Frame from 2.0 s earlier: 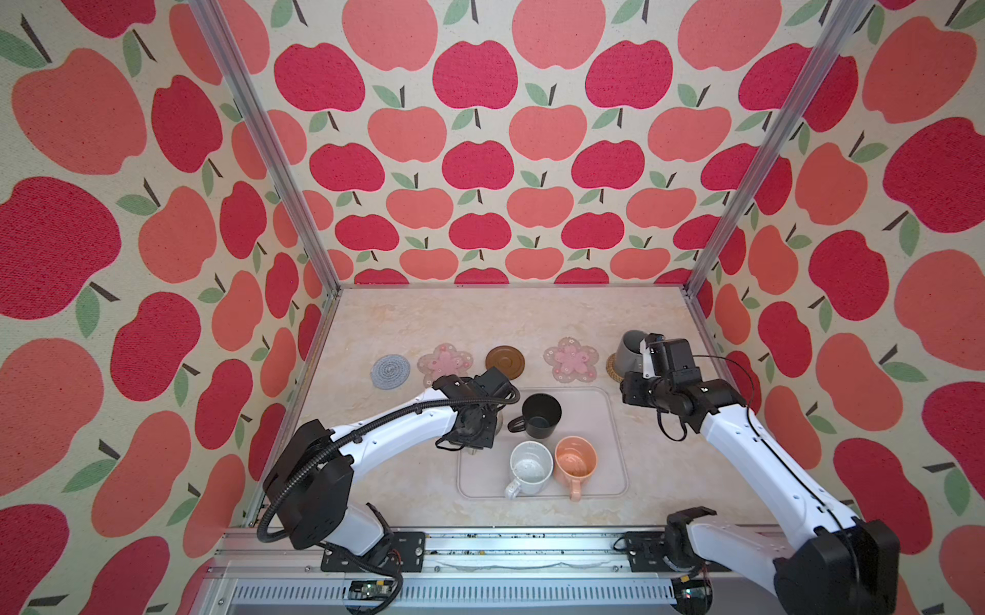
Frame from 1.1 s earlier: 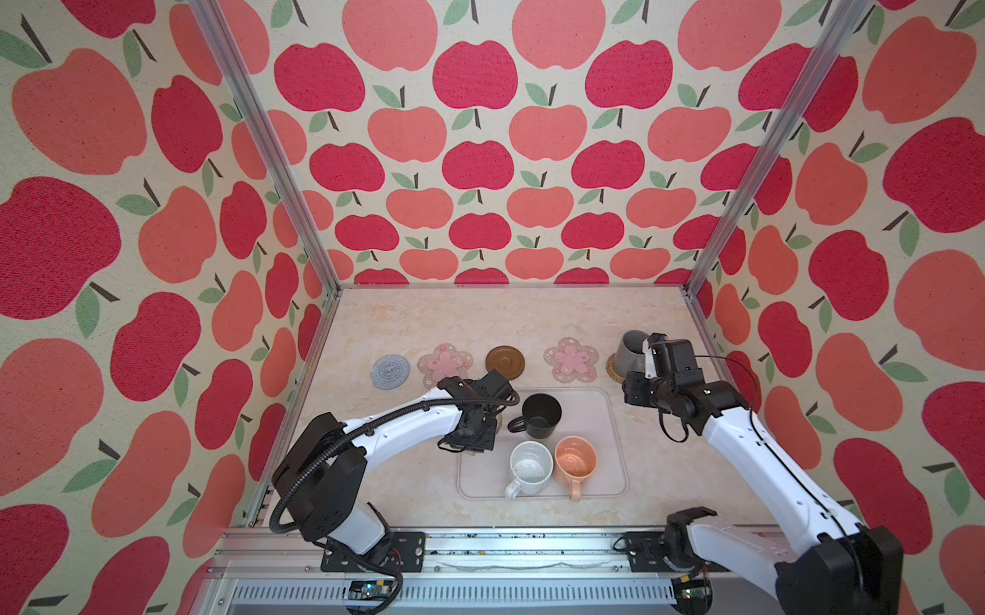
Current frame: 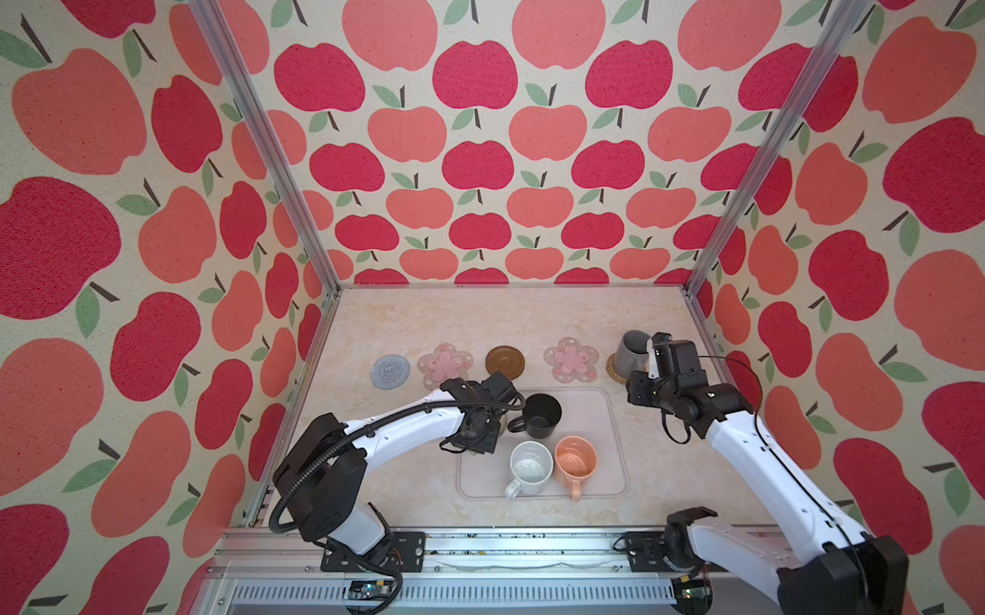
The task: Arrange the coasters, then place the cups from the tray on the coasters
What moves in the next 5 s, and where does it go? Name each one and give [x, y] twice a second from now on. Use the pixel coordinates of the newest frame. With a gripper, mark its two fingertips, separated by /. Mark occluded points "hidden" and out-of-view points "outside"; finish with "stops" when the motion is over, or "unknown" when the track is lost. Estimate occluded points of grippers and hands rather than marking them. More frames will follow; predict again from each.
beige mug: hidden hidden [486, 412] [483, 400] hidden hidden hidden hidden [505, 343] stops
robot's left gripper: [475, 444]/[481, 445] [475, 439]/[481, 441] [473, 430]/[479, 432] [471, 416]/[477, 418] [477, 394]/[483, 395] [483, 383]/[489, 384] [486, 372]/[493, 373] [494, 364]/[500, 365] [498, 359]/[504, 359] stops

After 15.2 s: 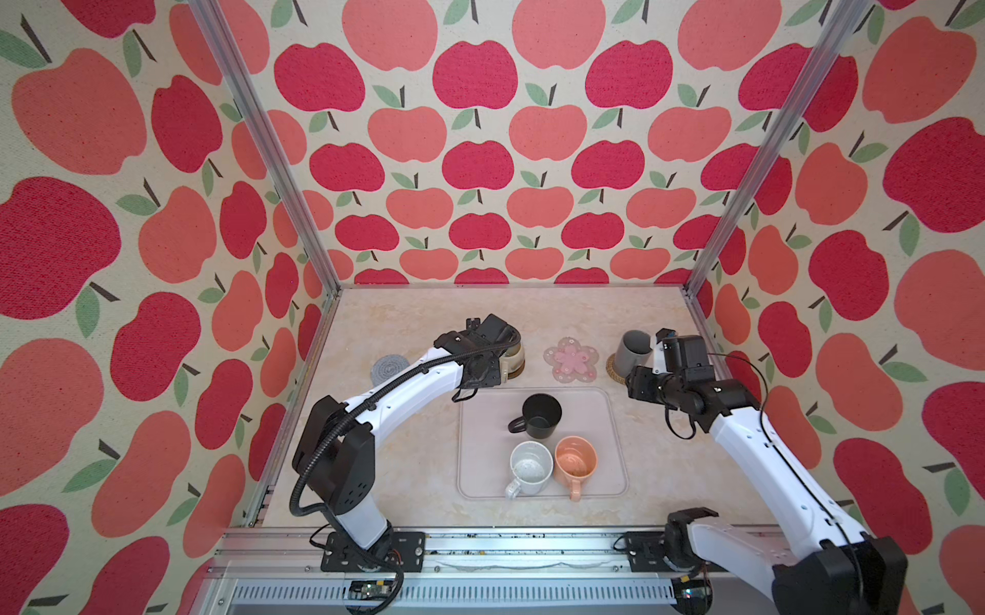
robot's left gripper: [472, 377]/[484, 376] [461, 380]/[473, 380] [458, 383]/[469, 383] [458, 384]/[469, 384] [455, 387]/[466, 387] [457, 387]/[468, 387] [448, 389]/[459, 389] [445, 391]/[456, 391] stops
robot's right gripper: [626, 380]/[648, 385] [619, 383]/[641, 387] [613, 387]/[635, 390] [607, 395]/[629, 395] [599, 420]/[620, 418] [588, 453]/[609, 449] [586, 478]/[598, 473] [565, 491]/[566, 490] [572, 497]/[572, 497] [586, 490]/[587, 490] [598, 487]/[598, 486]

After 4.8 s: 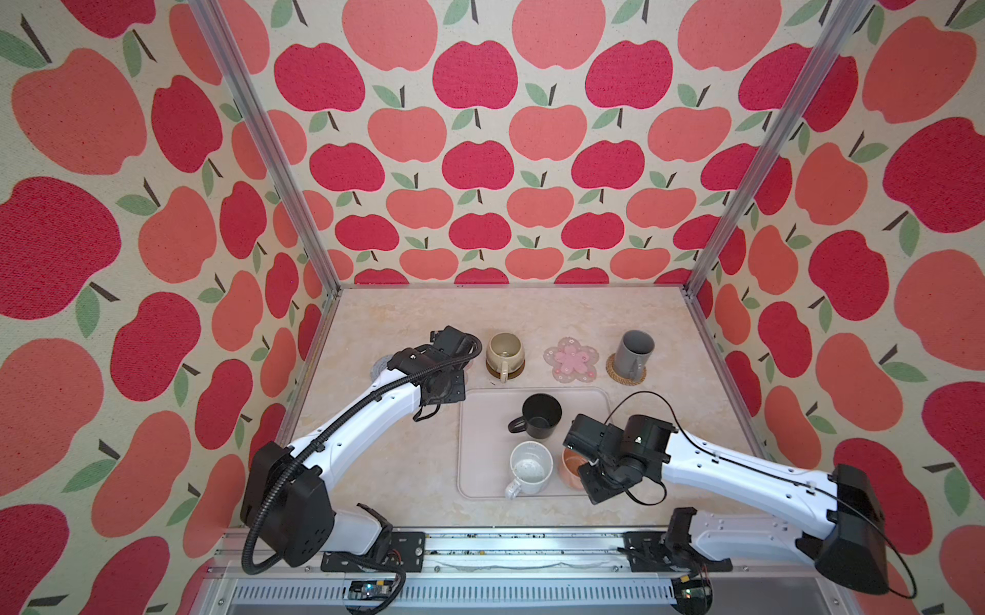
orange mug: [582, 461] [580, 454] [576, 446] stops
robot's right gripper: [596, 488]/[597, 488] [596, 481]/[597, 481] [590, 470]/[591, 470] [588, 466]/[588, 466] [591, 466]/[603, 461] [593, 463]/[611, 455] [587, 466]/[605, 457] [584, 470]/[601, 462] [585, 471]/[594, 467] stops

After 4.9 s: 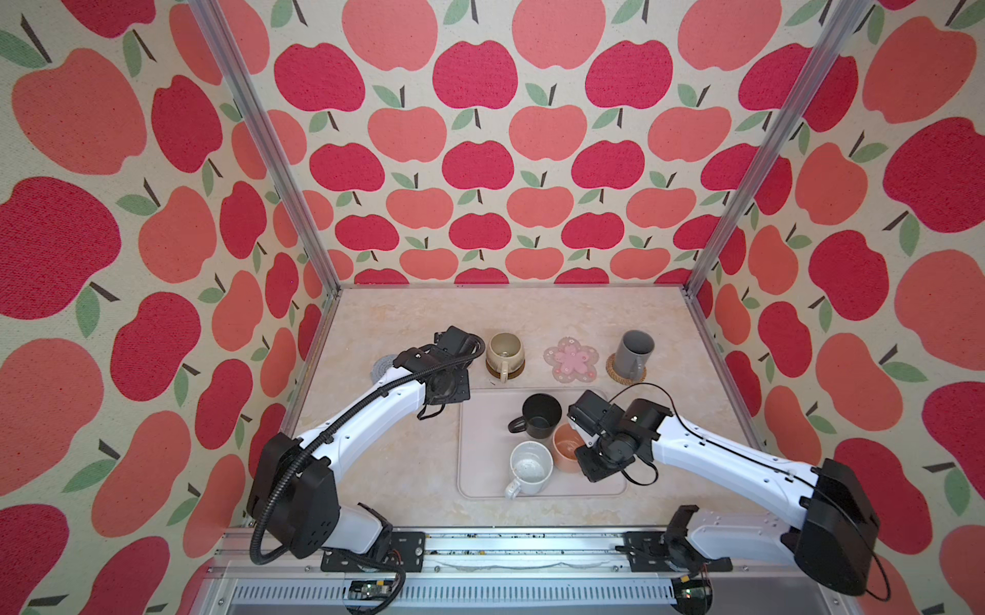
orange mug: [574, 443] [576, 441] [579, 440] [590, 436] [602, 418] [603, 389] [596, 368] [593, 354] [586, 343] stops
robot's left gripper: [445, 392]/[456, 391] [445, 392]/[456, 391] [445, 391]/[456, 390] [445, 389]/[456, 388] [443, 389]/[454, 387] [444, 380]/[454, 378] [442, 371]/[452, 369] [437, 368]/[446, 366] stops
robot's right gripper: [584, 473]/[595, 468] [584, 472]/[591, 469] [587, 470]/[594, 467] [599, 468]/[606, 465] [608, 448]/[615, 445] [607, 418]/[614, 416] [600, 396]/[608, 394] [592, 380]/[599, 379] [585, 368]/[591, 368] stops

